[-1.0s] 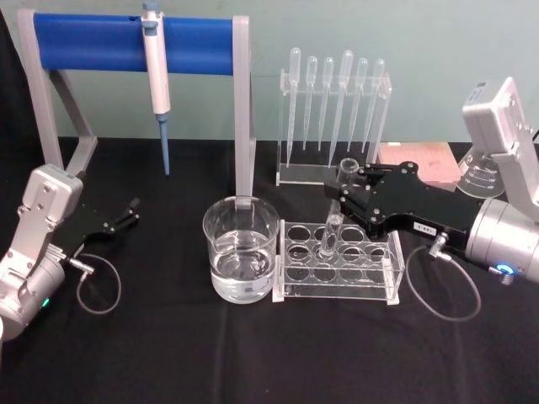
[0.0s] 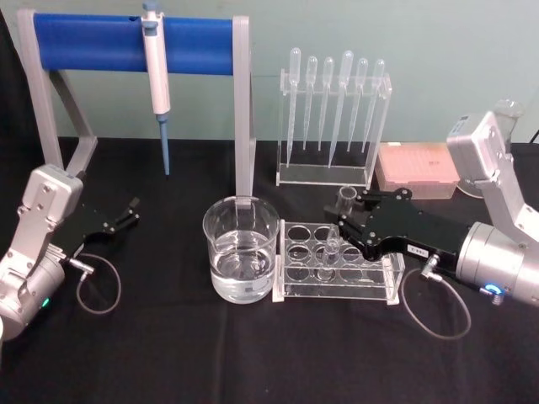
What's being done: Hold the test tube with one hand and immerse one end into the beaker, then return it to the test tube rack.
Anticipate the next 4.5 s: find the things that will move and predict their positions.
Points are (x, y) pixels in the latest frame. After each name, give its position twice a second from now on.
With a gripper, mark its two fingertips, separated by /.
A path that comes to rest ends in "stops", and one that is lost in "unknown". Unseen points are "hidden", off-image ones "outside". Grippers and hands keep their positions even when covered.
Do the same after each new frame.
robot's right gripper: (330, 216)/(338, 206) (326, 224)/(334, 213) (326, 224)/(335, 213) (316, 233)/(340, 202) (319, 198)/(359, 150) (380, 156)/(437, 124) (379, 172)/(436, 148) (382, 185)/(438, 163) stops

